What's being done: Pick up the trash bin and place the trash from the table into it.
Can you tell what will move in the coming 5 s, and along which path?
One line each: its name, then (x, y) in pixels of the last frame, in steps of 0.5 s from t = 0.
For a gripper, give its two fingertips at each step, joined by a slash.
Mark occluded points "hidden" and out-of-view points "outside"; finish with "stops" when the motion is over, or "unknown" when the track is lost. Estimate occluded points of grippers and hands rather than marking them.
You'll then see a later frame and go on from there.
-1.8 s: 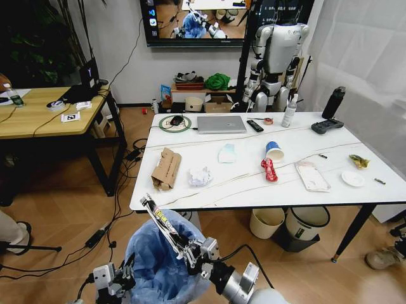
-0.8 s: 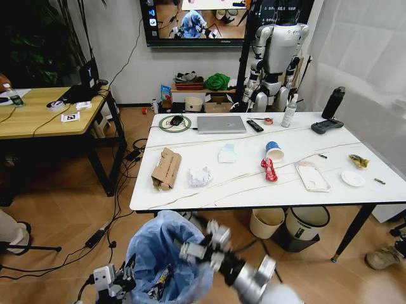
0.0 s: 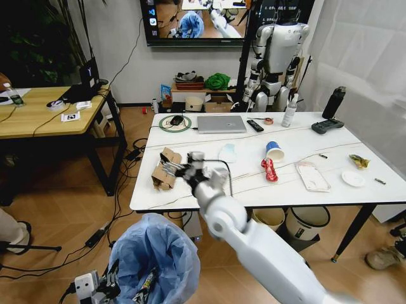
trash bin with blue liner: (154, 265) (153, 263) (138, 264) (134, 263) (136, 262) (138, 261) (140, 260) (142, 259) stops
long snack wrapper: (146, 287) (144, 286) (130, 287) (126, 287) (129, 286) (131, 285) (133, 283) (135, 282) stops
flattened brown cardboard box: (166, 169) (166, 169) (166, 169) (166, 169) (166, 169) (166, 169) (166, 169) (166, 169) (166, 169) (170, 167) (176, 164)
robot's left gripper: (116, 262)/(117, 262) (115, 261)/(115, 261) (101, 263)/(101, 263) (95, 263)/(95, 263) (99, 262)/(99, 261) (99, 261)/(99, 261) (100, 259)/(100, 259) (104, 259)/(104, 259) stops
robot's right gripper: (187, 155)/(164, 156) (181, 158)/(158, 161) (177, 160)/(156, 165) (183, 164)/(163, 170) (173, 161)/(152, 167) (165, 165)/(145, 174) (171, 171)/(151, 179) (171, 166)/(150, 174) (170, 172)/(150, 180) (181, 171)/(161, 178) (196, 166)/(177, 172)

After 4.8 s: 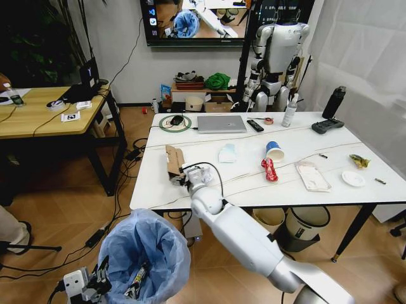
trash bin with blue liner: (144, 259) (144, 259) (144, 259) (145, 259) (148, 260) (150, 262) (154, 259) (154, 258) (154, 256) stops
long snack wrapper: (137, 281) (137, 281) (137, 280) (138, 280) (140, 282) (143, 283) (146, 278) (147, 275) (146, 274) hidden hidden
flattened brown cardboard box: (176, 164) (176, 164) (177, 164) (176, 163) (170, 159) (165, 155) (153, 173) (146, 210) (144, 227) (153, 262) (155, 263)
robot's left gripper: (106, 258)/(106, 258) (106, 258)/(106, 258) (106, 257)/(106, 257) (106, 257)/(107, 257) (106, 258)/(107, 258) (112, 259)/(112, 259) (119, 253)/(119, 253) (117, 251)/(117, 251) (116, 251)/(116, 251) (117, 249)/(117, 249) (120, 251)/(120, 251)
robot's right gripper: (193, 168)/(174, 175) (189, 166)/(168, 173) (181, 163)/(161, 170) (185, 166)/(171, 172) (180, 171)/(176, 173) (174, 163)/(174, 163) (167, 178)/(167, 178) (165, 224)/(165, 224) (164, 239)/(163, 239) (174, 232)/(161, 244) (209, 174)/(186, 182)

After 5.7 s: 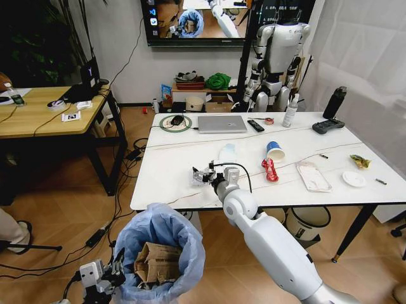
crumpled white paper: (202, 177) (202, 177) (199, 181) (196, 171) (165, 188) (152, 214) (161, 235) (165, 244) stops
robot's right gripper: (214, 165)/(194, 165) (211, 176)/(194, 177) (207, 182)/(200, 183) (202, 180)/(202, 180) (177, 172)/(177, 172) (158, 220)/(158, 220) (172, 216)/(163, 226) (215, 158)/(194, 164) (237, 150)/(217, 150) (241, 149)/(222, 148) (241, 152)/(223, 151)

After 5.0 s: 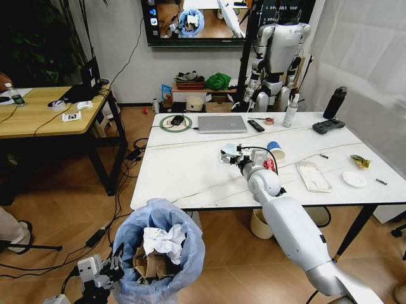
light blue face mask: (227, 153) (227, 153) (227, 153) (227, 153) (227, 153) (226, 153) (225, 154) (215, 143) (179, 175) (161, 221) (168, 240)
robot's right gripper: (241, 152)/(223, 151) (240, 155)/(223, 155) (239, 158)/(222, 157) (239, 160)/(222, 159) (236, 159)/(221, 158) (233, 160)/(227, 160) (231, 160)/(230, 160) (222, 142)/(222, 142) (192, 169)/(192, 169) (169, 233)/(169, 233) (181, 234)/(177, 240)

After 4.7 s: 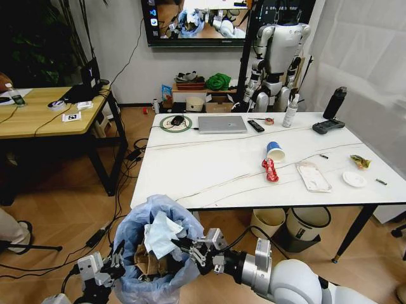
trash bin with blue liner: (159, 250) (162, 251) (165, 253) (171, 260) (174, 262) (173, 259) (171, 256) (171, 254) (172, 253) (174, 254) (176, 256)
flattened brown cardboard box: (157, 257) (160, 260) (163, 262) (169, 268) (172, 270) (170, 267) (169, 264) (168, 263) (169, 262) (171, 263) (173, 264)
crumpled white paper: (165, 239) (167, 241) (169, 243) (176, 250) (179, 251) (177, 249) (175, 246) (175, 244) (175, 243) (177, 244) (178, 246)
light blue face mask: (162, 235) (173, 243) (174, 243) (180, 251) (183, 253) (181, 251) (180, 246) (180, 245) (180, 244) (182, 245) (183, 247)
crushed red can: (270, 170) (270, 170) (270, 170) (270, 170) (270, 170) (270, 170) (270, 170) (270, 170) (270, 170) (262, 171) (219, 177)
robot's left gripper: (122, 243)/(122, 243) (124, 244)/(124, 244) (128, 246)/(128, 246) (134, 251)/(134, 251) (139, 253)/(139, 253) (135, 252)/(135, 252) (134, 249)/(134, 249) (134, 247)/(134, 247) (134, 247)/(134, 247) (138, 249)/(138, 249) (139, 251)/(139, 251)
robot's right gripper: (175, 241)/(175, 241) (185, 228)/(176, 241) (226, 184)/(206, 199) (291, 164)/(267, 166) (298, 165)/(276, 164) (290, 169)/(270, 168) (281, 171)/(263, 170) (281, 174)/(262, 173) (276, 177)/(265, 177) (277, 176)/(269, 176) (245, 170)/(236, 172)

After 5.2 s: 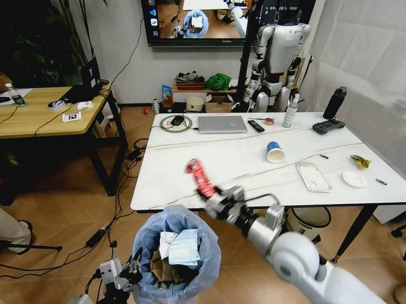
trash bin with blue liner: (176, 257) (177, 256) (177, 256) (177, 260) (177, 264) (180, 268) (184, 272) stops
flattened brown cardboard box: (173, 265) (174, 263) (174, 263) (174, 266) (173, 271) (176, 275) (180, 279) stops
crumpled white paper: (179, 246) (180, 245) (178, 245) (177, 248) (177, 253) (181, 257) (185, 262) stops
light blue face mask: (184, 248) (185, 246) (185, 254) (184, 263) (183, 269) (187, 274) (192, 279) stops
crushed red can: (201, 179) (173, 217) (180, 236) (184, 245) (184, 251) (188, 256) (192, 260) stops
robot's left gripper: (139, 250)/(139, 250) (140, 249)/(141, 249) (140, 248)/(141, 248) (142, 251)/(142, 251) (142, 256)/(142, 256) (147, 262)/(147, 262) (149, 264)/(150, 264) stops
robot's right gripper: (216, 182)/(207, 186) (179, 228)/(171, 239) (190, 229)/(176, 249) (238, 188)/(217, 201) (297, 193)/(271, 195) (311, 212)/(283, 214) (310, 217)/(283, 218) (310, 215)/(284, 215) stops

